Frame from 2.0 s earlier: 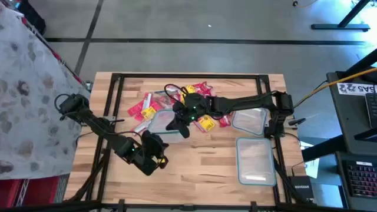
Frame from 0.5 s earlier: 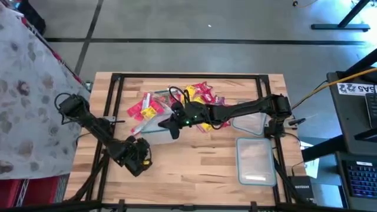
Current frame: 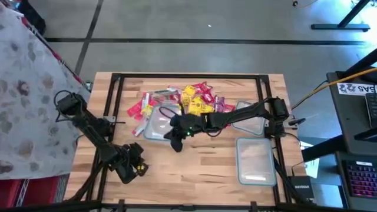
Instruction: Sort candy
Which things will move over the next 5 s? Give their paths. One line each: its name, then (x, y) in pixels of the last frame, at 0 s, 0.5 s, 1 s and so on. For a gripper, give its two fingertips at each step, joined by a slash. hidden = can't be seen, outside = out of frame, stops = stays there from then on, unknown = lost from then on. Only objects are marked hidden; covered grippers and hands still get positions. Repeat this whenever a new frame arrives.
clear plastic container: (163, 126) (161, 138) (162, 141) (162, 141) (162, 141) (162, 141) (163, 142) (163, 145) stops
clear lid with blue rim: (163, 122) (161, 135) (161, 137) (162, 137) (162, 138) (162, 138) (163, 140) (163, 144) stops
left gripper: (143, 150)/(136, 143) (143, 147)/(134, 141) (153, 157)/(134, 134) (152, 150)/(138, 130) (151, 143)/(142, 126) (154, 142)/(146, 126) (157, 146)/(151, 131) (157, 150)/(152, 136) stops
right gripper: (164, 135)/(166, 138) (164, 143)/(165, 148) (180, 131)/(184, 142) (184, 127)/(187, 142) (188, 124)/(190, 142) (189, 122)/(190, 143) (185, 129)/(184, 143) (181, 141)/(179, 147) (178, 144)/(179, 147) (176, 144)/(177, 146) (179, 140)/(180, 142)

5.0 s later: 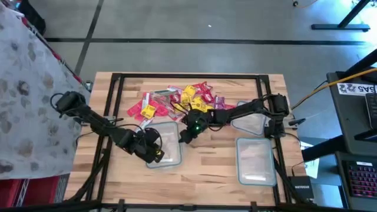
clear plastic container: (163, 146) (162, 145) (161, 144) (161, 144) (161, 144) (161, 144) (161, 144) (161, 144) (161, 144) (161, 144) (174, 137)
clear lid with blue rim: (163, 145) (165, 143) (176, 135) (193, 133) (208, 146) (206, 154) (204, 161) (204, 161) (204, 161) (204, 161) (207, 162)
left gripper: (156, 150)/(152, 137) (153, 138)/(149, 131) (151, 125)/(148, 123) (151, 123)/(148, 121) (151, 125)/(148, 123) (151, 129)/(148, 127) (151, 134)/(148, 132) (148, 130)/(145, 128) (144, 143)/(140, 140) (146, 148)/(143, 145) (159, 136)/(156, 132)
right gripper: (179, 140)/(180, 142) (181, 134)/(183, 137) (191, 125)/(193, 127) (205, 128)/(207, 131) (215, 143)/(219, 145) (208, 132)/(213, 136) (201, 122)/(207, 127) (193, 117)/(199, 121) (185, 115)/(192, 119) (181, 115)/(188, 119) (188, 126)/(192, 129)

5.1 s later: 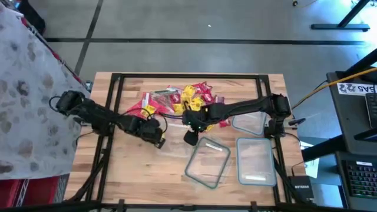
pink and white candy bar: hidden (144, 125) (145, 125) (148, 129) (151, 130) (155, 127) (158, 127) (160, 131) (162, 134) (166, 136) (171, 137)
left gripper: (161, 133)/(159, 130) (148, 132)/(150, 121) (146, 130)/(150, 121) (147, 131)/(149, 127) (147, 132)/(147, 129) (148, 132)/(147, 130) (150, 133)/(149, 130) (152, 134)/(151, 131) (155, 135)/(153, 132) (153, 132)/(152, 128) (150, 128)/(149, 122)
right gripper: (190, 128)/(193, 131) (189, 127)/(193, 130) (188, 127)/(192, 130) (183, 126)/(185, 134) (174, 126)/(175, 137) (164, 125)/(167, 137) (162, 125)/(167, 136) (165, 127)/(170, 137) (168, 129)/(174, 137) (170, 129)/(177, 136) (173, 127)/(180, 133)

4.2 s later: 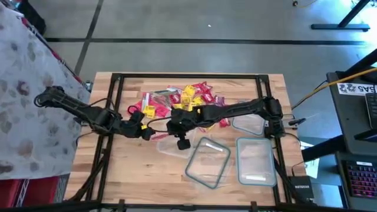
pink and white candy bar: (163, 135) (168, 137) (173, 138) (177, 139) stops
pink and white candy bar: (147, 104) (147, 104) (147, 104) (147, 104) (147, 104) (146, 104) (143, 113) (136, 130) (134, 138) stops
pink candy bar: (137, 108) (137, 108) (137, 108) (137, 108) (137, 108) (137, 108) (133, 116) (130, 123) stops
pink candy bar: (144, 111) (144, 111) (144, 111) (144, 111) (144, 111) (144, 111) (143, 112) (141, 114) (145, 114) (149, 115) (162, 122)
yellow candy packet: (149, 111) (149, 111) (149, 111) (149, 111) (149, 111) (150, 112) (147, 117) (148, 126) stops
left gripper: (156, 135)/(154, 132) (152, 130)/(151, 126) (149, 126)/(147, 119) (145, 121)/(144, 113) (142, 116)/(142, 105) (142, 114)/(144, 106) (139, 118)/(142, 112) (136, 120)/(142, 113) (145, 118)/(147, 112) (150, 118)/(151, 114) (163, 125)/(163, 121)
right gripper: (169, 130)/(175, 137) (171, 128)/(178, 134) (174, 127)/(181, 132) (174, 127)/(182, 132) (169, 134)/(173, 143) (170, 134)/(173, 145) (170, 135)/(173, 145) (170, 133)/(172, 143) (176, 117)/(181, 124) (177, 113)/(183, 120) (189, 91)/(194, 101)

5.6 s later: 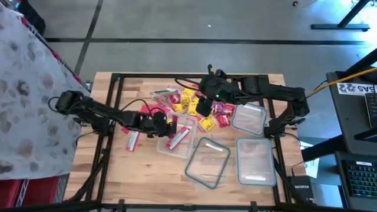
pink and white candy bar: (134, 138) (134, 138) (134, 138) (134, 139) (134, 140) (154, 138) (169, 137) (172, 137) stops
pink candy bar: (173, 127) (182, 135) (185, 138) stops
left gripper: (175, 130)/(175, 125) (163, 130)/(163, 121) (147, 128)/(150, 120) (136, 130)/(143, 126) (134, 133)/(139, 132) (155, 130)/(157, 128) (170, 128)/(171, 123) (169, 127)/(168, 120) (151, 125)/(152, 117) (134, 125)/(140, 117) (132, 126)/(136, 121)
right gripper: (192, 87)/(196, 97) (192, 88)/(196, 98) (191, 88)/(193, 98) (191, 88)/(192, 98) (190, 87)/(191, 99) (188, 87)/(188, 98) (186, 87)/(187, 98) (186, 88)/(186, 99) (185, 88)/(185, 100) (184, 88)/(184, 101) (184, 90)/(183, 103)

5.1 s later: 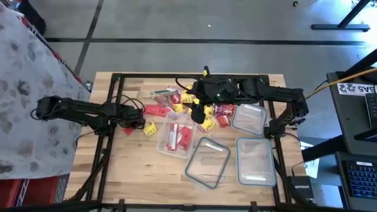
pink candy bar: (133, 124) (147, 127) (163, 128) (175, 129) (174, 133) stops
pink candy bar: (156, 110) (156, 110) (156, 110) (156, 110) (156, 110) (156, 110) (156, 110) (155, 115) (152, 119) stops
left gripper: (133, 126)/(135, 122) (149, 126)/(150, 122) (164, 127)/(163, 122) (173, 127)/(172, 120) (160, 117)/(162, 110) (155, 115)/(157, 105) (157, 115)/(161, 105) (158, 119)/(161, 111) (152, 120)/(157, 114) (148, 121)/(155, 114) (144, 123)/(152, 117)

